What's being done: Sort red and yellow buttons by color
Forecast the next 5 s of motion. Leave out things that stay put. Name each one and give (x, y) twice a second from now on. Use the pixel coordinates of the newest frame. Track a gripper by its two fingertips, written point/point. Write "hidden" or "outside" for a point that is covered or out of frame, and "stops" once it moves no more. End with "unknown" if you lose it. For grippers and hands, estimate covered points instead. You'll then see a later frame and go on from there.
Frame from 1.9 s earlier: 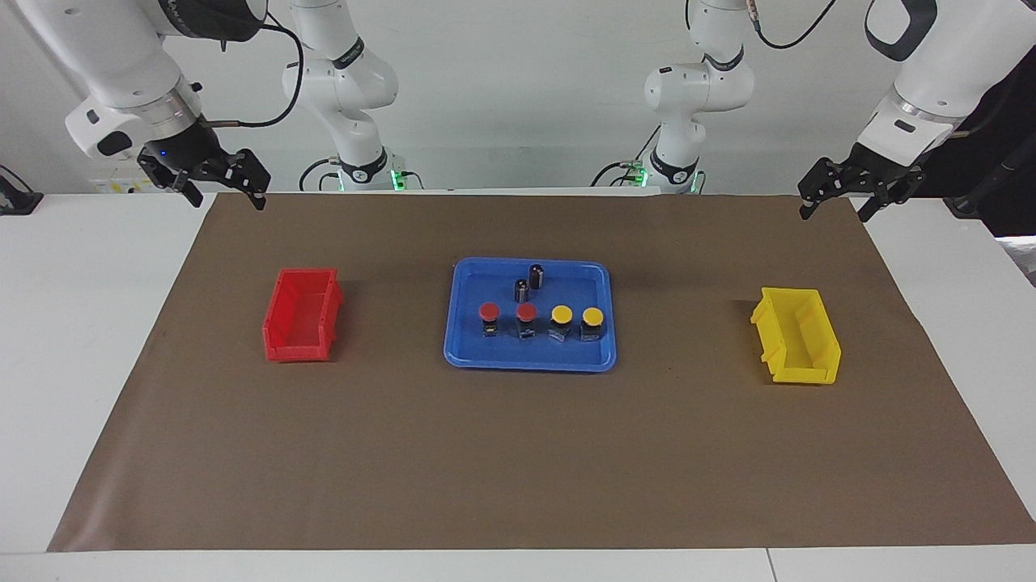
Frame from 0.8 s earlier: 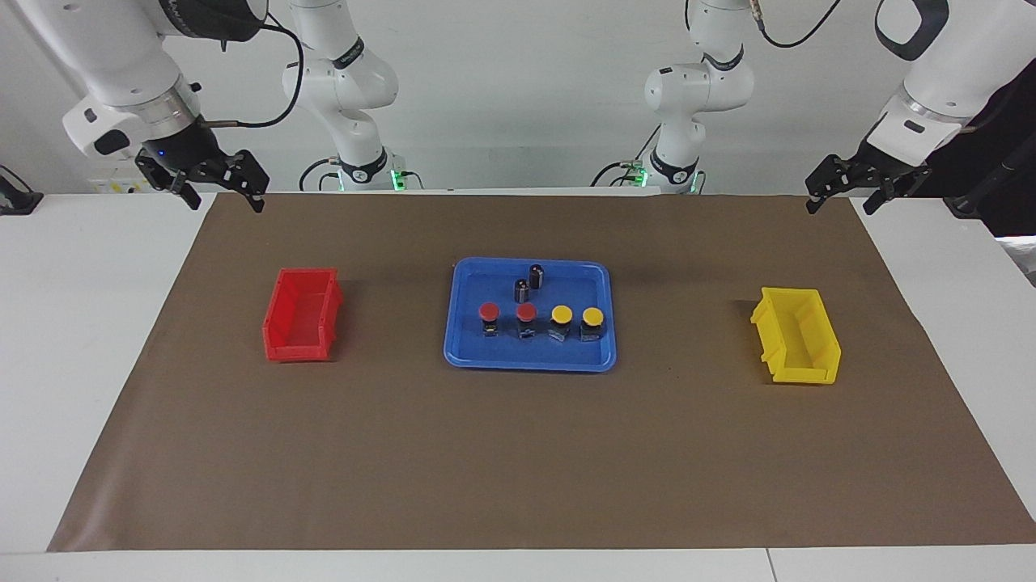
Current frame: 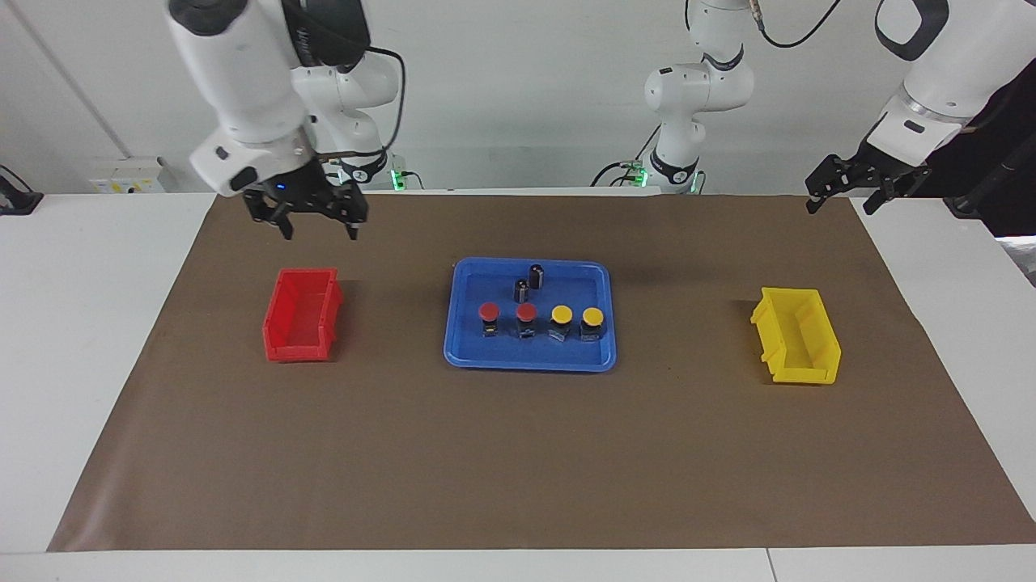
red push button: (489, 318) (489, 318) (489, 318) (489, 318) (489, 318) (489, 318) (483, 315) (446, 299) (311, 272) (292, 282) (299, 295)
robot's left gripper: (815, 209)/(868, 209) (815, 209)/(868, 209) (814, 209)/(867, 209) (816, 208)/(869, 208) (815, 209)/(868, 209) (815, 209)/(867, 209) (815, 209)/(867, 209) (813, 212)/(865, 211) (676, 266)/(724, 262) (603, 310)/(635, 307) (582, 317)/(614, 315)
robot's right gripper: (290, 235)/(349, 235) (430, 291)/(481, 292) (446, 302)/(492, 300) (459, 312)/(498, 310) (464, 313)/(502, 310) (469, 319)/(504, 316) (478, 321)/(497, 320) (429, 298)/(451, 298) (284, 265)/(306, 264) (276, 284)/(297, 283) (285, 295)/(306, 294)

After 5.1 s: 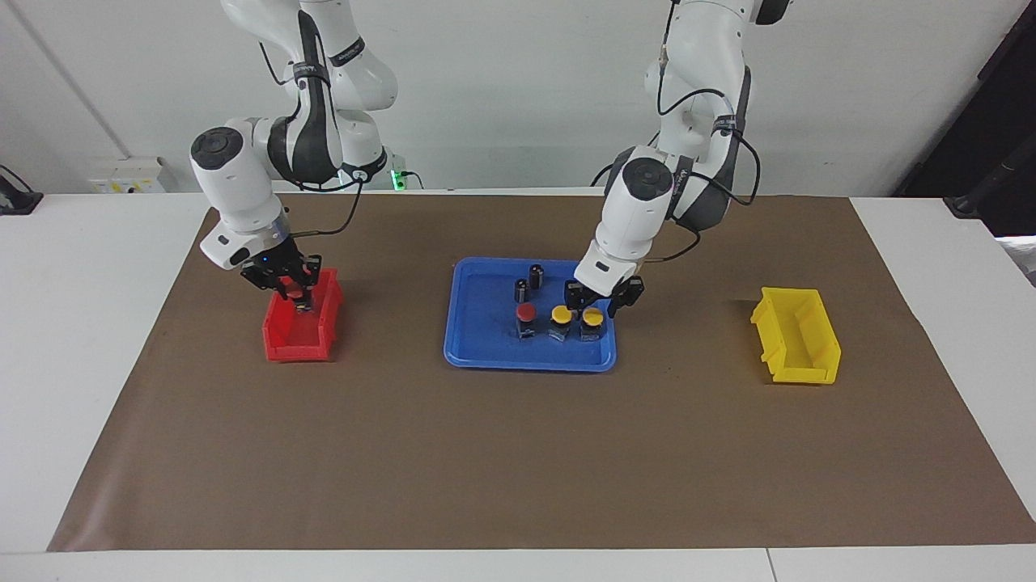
red push button: (526, 320) (526, 320) (526, 320) (526, 320) (526, 320) (526, 320) (526, 320) (526, 320) (522, 319) (466, 309) (302, 288)
yellow push button: (592, 323) (592, 323) (618, 305) (750, 303) (817, 320) (798, 324) stops
robot's left gripper: (578, 318)/(609, 315) (582, 319)/(600, 317) (602, 302)/(621, 299) (768, 292)/(788, 289) (811, 313)/(829, 311) (793, 315)/(812, 314) (788, 317)/(809, 316) (812, 290)/(857, 289) (806, 223)/(862, 228) (800, 221)/(855, 227) (732, 255)/(784, 256)
robot's right gripper: (287, 297)/(307, 296) (294, 299)/(314, 298) (293, 300)/(318, 298) (281, 294)/(312, 291) (336, 283)/(373, 281) (479, 295)/(515, 296) (512, 315)/(546, 316) (508, 320)/(541, 320) (512, 322)/(534, 322) (460, 313)/(480, 313) (281, 291)/(304, 289)

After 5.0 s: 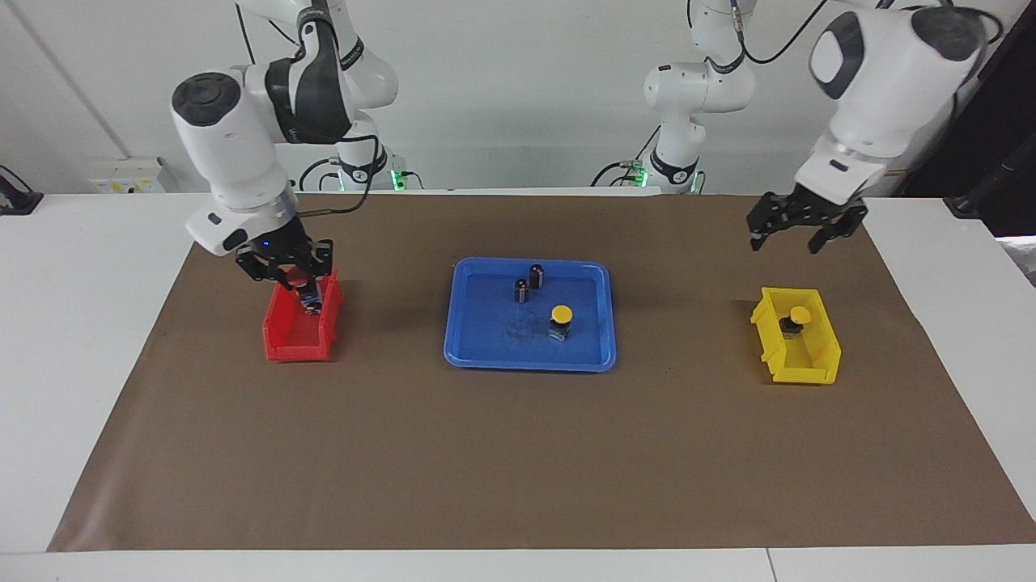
red push button: (303, 288) (282, 306) (288, 315) (297, 323) stops
yellow push button: (560, 322) (560, 322) (560, 322) (560, 322) (638, 324) (767, 328) (820, 343) (812, 347) (805, 351) stops
robot's left gripper: (735, 254)/(788, 256) (591, 286)/(637, 285) (544, 311)/(587, 309) (549, 320)/(570, 318) (574, 308)/(594, 305) (767, 322)/(788, 320) (810, 336)/(830, 336) (804, 340)/(823, 339) (796, 346)/(814, 345) (797, 348)/(821, 347) (824, 312)/(860, 311)
robot's right gripper: (282, 290)/(305, 289) (272, 308)/(293, 307) (275, 316)/(295, 315) (285, 327)/(304, 326) (288, 327)/(307, 326) (282, 327)/(311, 325) (261, 311)/(297, 309) (213, 244)/(272, 243) (179, 201)/(241, 202) (160, 186)/(221, 190) (170, 183)/(231, 186)

